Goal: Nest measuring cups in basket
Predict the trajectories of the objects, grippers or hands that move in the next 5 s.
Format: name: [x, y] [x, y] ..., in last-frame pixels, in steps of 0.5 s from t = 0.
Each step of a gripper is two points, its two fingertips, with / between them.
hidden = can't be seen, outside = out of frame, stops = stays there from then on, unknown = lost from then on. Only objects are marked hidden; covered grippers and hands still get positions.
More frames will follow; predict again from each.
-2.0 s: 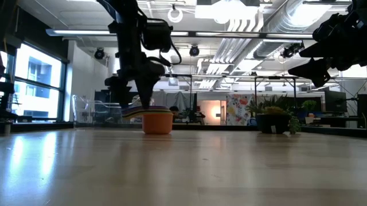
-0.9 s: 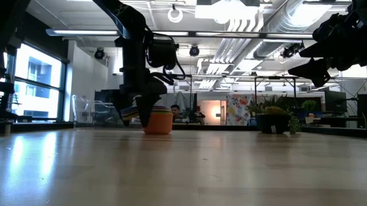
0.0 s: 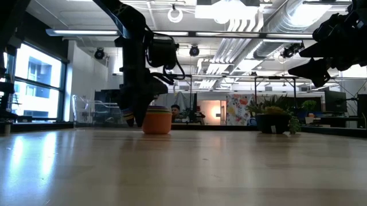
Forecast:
stack of colorful measuring cups: [151, 119] [150, 118] [150, 116] [151, 116] [151, 116] [152, 115] [152, 112] [153, 110] [155, 109] [156, 106] [156, 99]
robot's left gripper: [132, 126]/[138, 126] [131, 125]/[137, 125] [131, 119]/[137, 120] [132, 120]/[137, 119] [132, 120]/[137, 119] [133, 120]/[138, 119] [132, 116]/[137, 115] [133, 115]/[138, 115] [137, 112]/[142, 111] [138, 110]/[143, 110] [139, 103]/[144, 102]

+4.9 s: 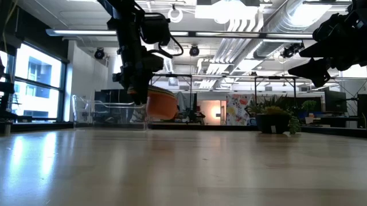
stack of colorful measuring cups: [156, 101] [155, 88] [144, 85] [132, 82] [127, 95] [124, 109] [123, 115] stops
robot's left gripper: [139, 105]/[144, 105] [140, 93]/[144, 92] [131, 79]/[136, 78] [118, 80]/[123, 80] [115, 97]/[120, 96] [111, 111]/[116, 110] [110, 116]/[115, 116] [109, 114]/[118, 113] [116, 86]/[124, 81] [129, 50]/[131, 38] [116, 49]/[111, 36]

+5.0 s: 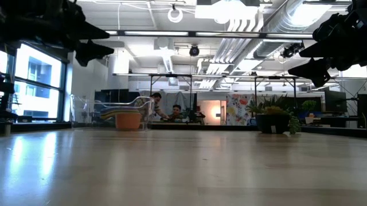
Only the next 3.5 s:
robot's left gripper: [116, 49]/[111, 36] [106, 62]/[100, 50] [103, 78]/[97, 71] stops

